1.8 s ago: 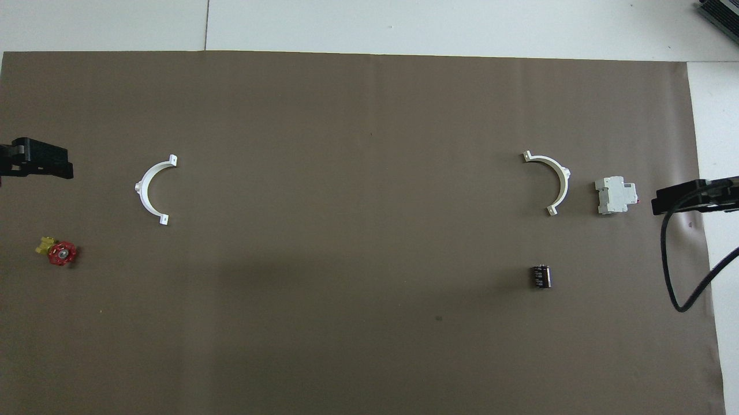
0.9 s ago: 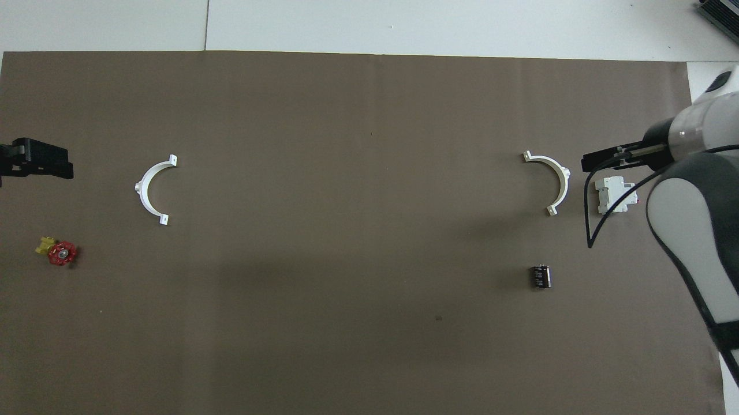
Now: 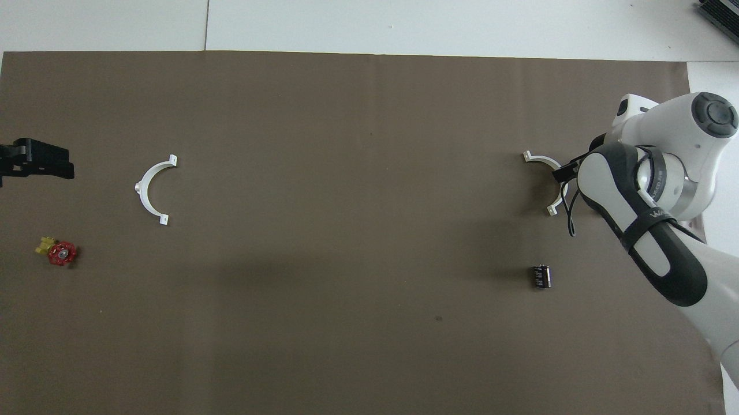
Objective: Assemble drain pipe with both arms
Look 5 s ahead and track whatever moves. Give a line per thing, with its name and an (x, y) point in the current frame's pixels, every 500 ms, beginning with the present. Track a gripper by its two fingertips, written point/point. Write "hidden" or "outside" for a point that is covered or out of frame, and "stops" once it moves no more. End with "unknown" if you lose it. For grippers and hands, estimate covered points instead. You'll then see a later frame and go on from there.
white half-ring pipe clamp: (550, 182) (550, 182) (517, 177) (467, 178) (390, 199) (379, 204) stops
robot's left gripper: (63, 170)/outside (64, 169)/outside (66, 170)/outside (67, 169)/outside (67, 168)/outside (67, 168)/outside (67, 168)/outside (70, 165)/(3, 173) (95, 167)/(37, 175) (132, 173)/(84, 185) (143, 173)/(103, 191)
robot's right gripper: (587, 156)/(556, 173) (572, 165)/(556, 175) (556, 166)/(549, 170) (470, 174)/(461, 175) (401, 198)/(393, 198) (397, 200)/(389, 201) (395, 205)/(387, 205) (408, 199)/(371, 202) (518, 161)/(470, 158) (616, 177)/(563, 170) (677, 213)/(623, 208)

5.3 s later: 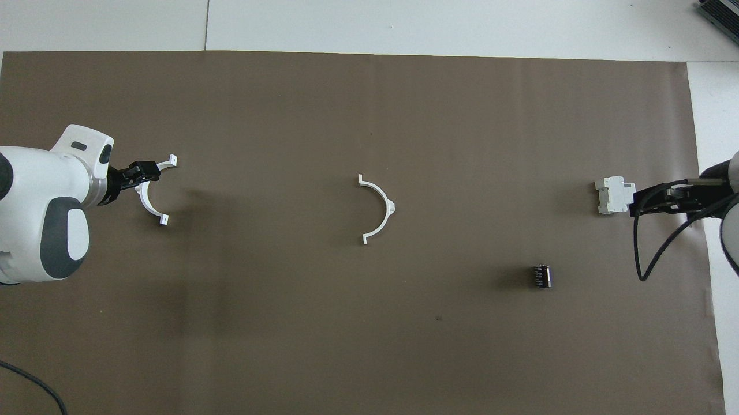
white half-ring pipe clamp: (155, 189) (155, 189) (155, 189) (155, 189) (155, 189) (157, 188) (166, 193) (233, 170) (292, 180) (318, 181) (317, 191)
robot's left gripper: (152, 175)/(113, 193) (157, 182)/(117, 197) (161, 192)/(121, 206) (164, 195)/(124, 208) (166, 195)/(127, 208) (157, 199)/(141, 204) (152, 197)/(149, 198) (216, 180)/(214, 181) (284, 193)/(281, 195) (318, 193)/(316, 195) (313, 204)/(310, 206)
robot's right gripper: (703, 207)/(647, 205) outside/(685, 197) (719, 185)/(655, 191) (722, 202)/(658, 205) (720, 202)/(657, 205) (718, 202)/(655, 205) (722, 190)/(658, 194) (729, 196)/(664, 200) (723, 211)/(659, 215) stops

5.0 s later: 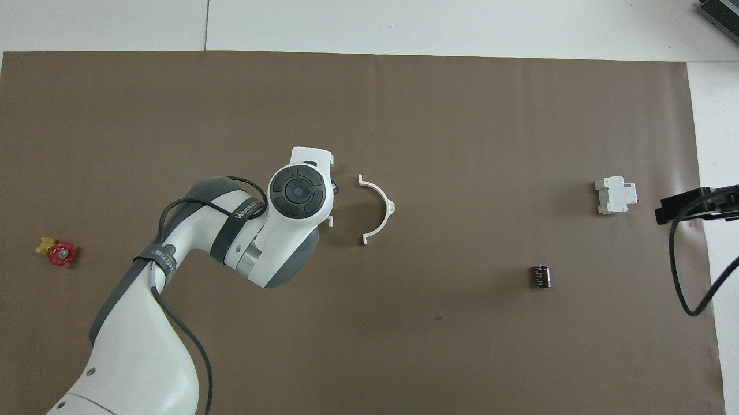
white half-ring pipe clamp: (316, 191) (329, 198) (336, 202) (339, 203) stops
robot's left gripper: (314, 205)/(311, 207) (327, 211)/(324, 213) (330, 211)/(327, 213) (333, 215)/(331, 217) (336, 217)/(333, 219) (336, 216)/(334, 218) stops

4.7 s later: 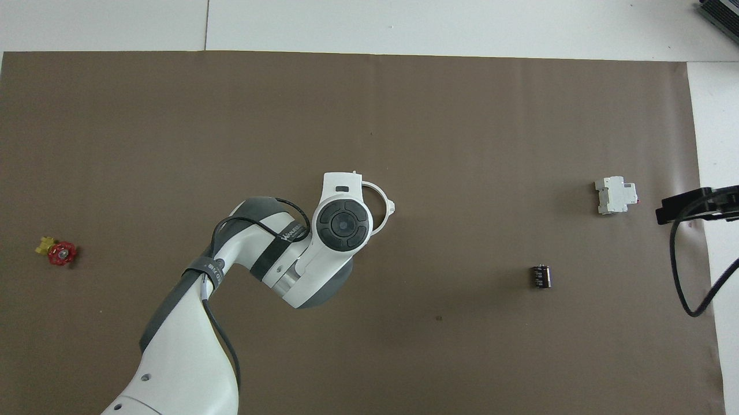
robot's left gripper: (339, 220)/(337, 222) (342, 220)/(339, 222) (342, 220)/(339, 222) (350, 212)/(330, 231) (355, 207)/(326, 235) (341, 194)/(309, 222) (235, 181)/(185, 203) (112, 190)/(51, 197) (111, 193)/(50, 195) (92, 185)/(28, 189) (82, 191)/(17, 196)

